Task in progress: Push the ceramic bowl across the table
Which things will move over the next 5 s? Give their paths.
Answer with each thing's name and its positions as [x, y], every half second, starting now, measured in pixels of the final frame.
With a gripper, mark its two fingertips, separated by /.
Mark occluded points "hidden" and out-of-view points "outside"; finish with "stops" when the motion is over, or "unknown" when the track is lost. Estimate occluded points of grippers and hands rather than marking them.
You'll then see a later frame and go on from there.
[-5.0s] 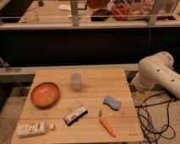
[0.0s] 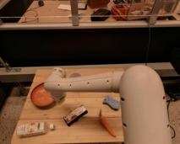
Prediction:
robot's right gripper: [62, 106]/[58, 100] [53, 104]/[52, 103] [55, 104]/[55, 103] [67, 104]/[67, 103] [63, 103]/[62, 102] [58, 103]/[57, 102] [61, 104]/[60, 103] [64, 104]/[63, 103] [62, 103]/[62, 102] stops

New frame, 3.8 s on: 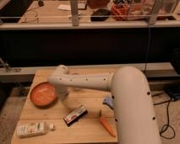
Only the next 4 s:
orange ceramic bowl: [45, 95] [45, 95] [45, 95] [45, 95] [45, 95] [45, 95] [45, 95] [46, 94] [59, 96]
robot's right gripper: [65, 103]/[64, 103] [62, 102]/[61, 102] [62, 103]/[61, 103] [61, 99]/[60, 98] [58, 91]/[58, 91] [53, 90]/[52, 89] [53, 93]/[52, 93] [55, 96]/[54, 96] [67, 99]/[67, 98]

